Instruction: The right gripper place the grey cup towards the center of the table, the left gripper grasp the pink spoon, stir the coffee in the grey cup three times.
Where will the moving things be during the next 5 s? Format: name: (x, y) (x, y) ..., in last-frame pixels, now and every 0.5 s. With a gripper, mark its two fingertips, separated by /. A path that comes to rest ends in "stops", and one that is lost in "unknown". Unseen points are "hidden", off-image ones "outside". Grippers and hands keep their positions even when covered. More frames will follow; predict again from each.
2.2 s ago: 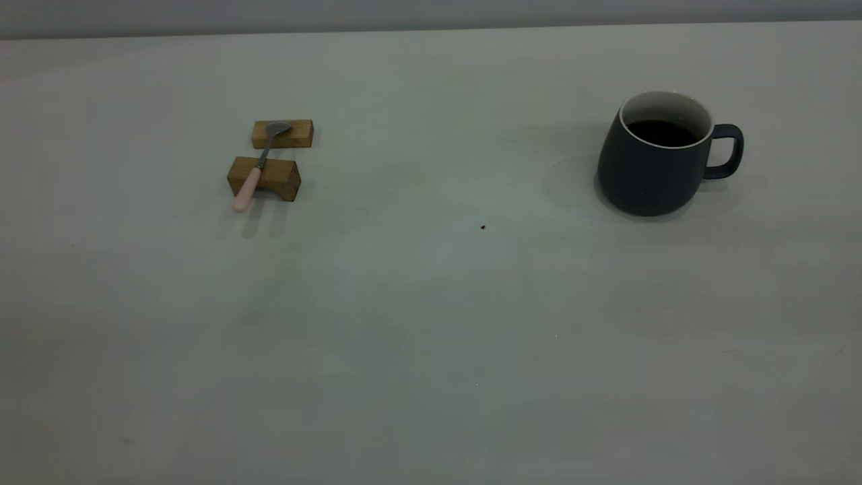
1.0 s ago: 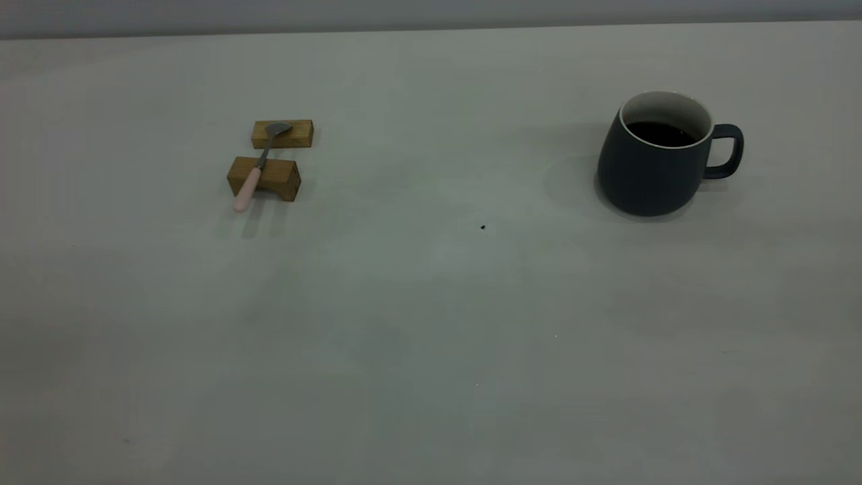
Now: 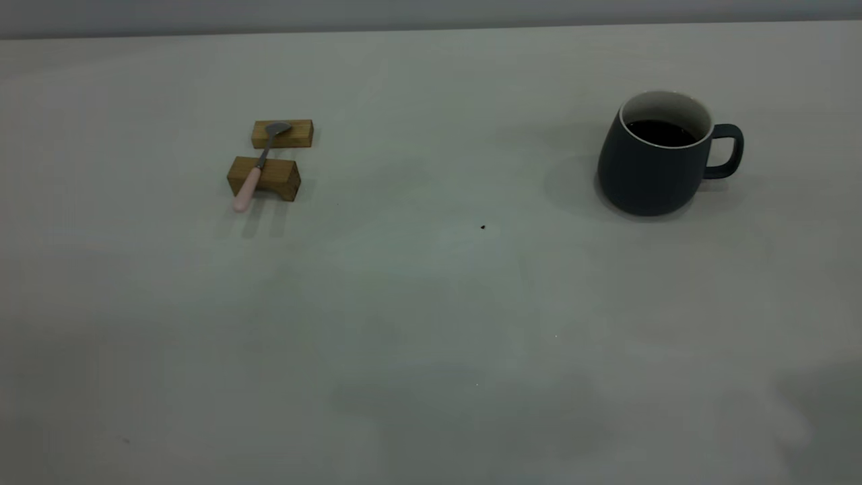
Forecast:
dark grey cup: (663, 154) (663, 154) (663, 154) (657, 152) (603, 155) (548, 159) (455, 161) (433, 161) stops
robot's right gripper: outside outside (779, 94)/(784, 52) (718, 143)/(713, 106) (693, 165)/(687, 128) (598, 176)/(593, 137) (491, 167)/(489, 128) (471, 71)/(484, 37) outside outside outside

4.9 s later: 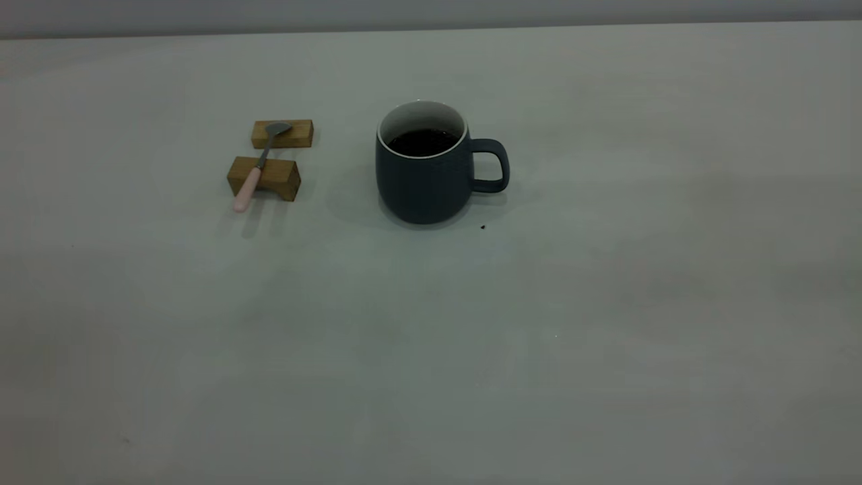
robot's left gripper: outside outside outside outside outside outside outside (87, 117)/(149, 108) (198, 154)/(253, 154) (217, 192)/(272, 193) (234, 206)/(272, 205)

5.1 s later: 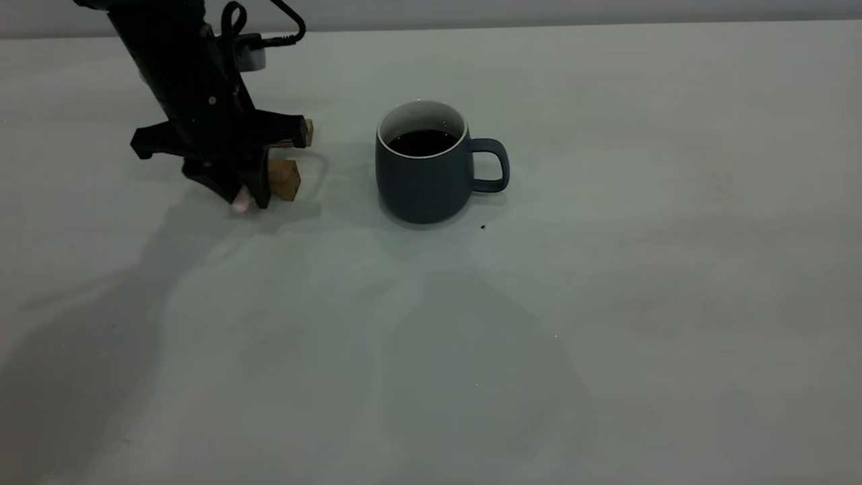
pink-handled spoon: (259, 168) (274, 77) hidden hidden (422, 75) (445, 99) (447, 112) (437, 119) (427, 126) (443, 117) (458, 114)
robot's left gripper: (244, 202)/(266, 201) (272, 111)/(285, 107) outside outside (466, 11)/(463, 7) (492, 65)/(488, 60) (458, 73)/(454, 67) (492, 68)/(489, 62) (464, 102)/(463, 96) (461, 76)/(458, 70) (499, 81)/(497, 74)

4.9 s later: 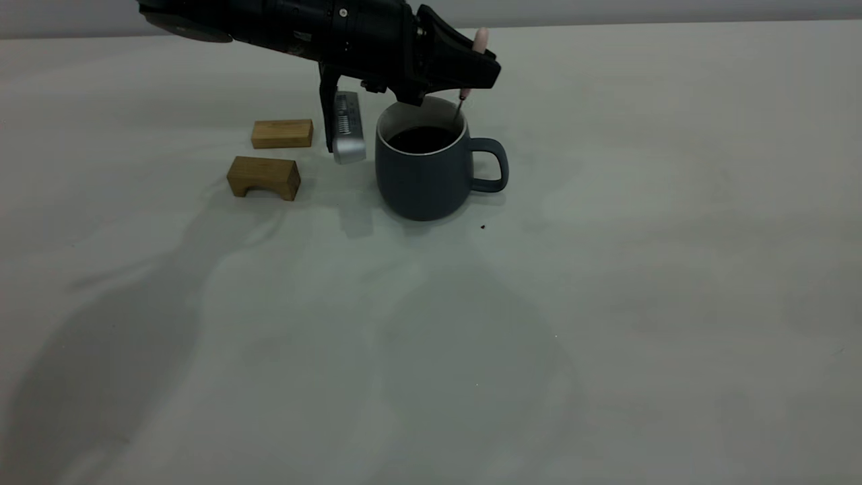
pink-handled spoon: (459, 108) (442, 124) (410, 120) (420, 119) (445, 118) stops
robot's left gripper: (496, 75)/(493, 68) (465, 103)/(464, 96) (442, 93)/(440, 87) (451, 90)/(450, 82) (434, 134)/(451, 90) (282, 127)/(329, 99) outside outside outside outside outside

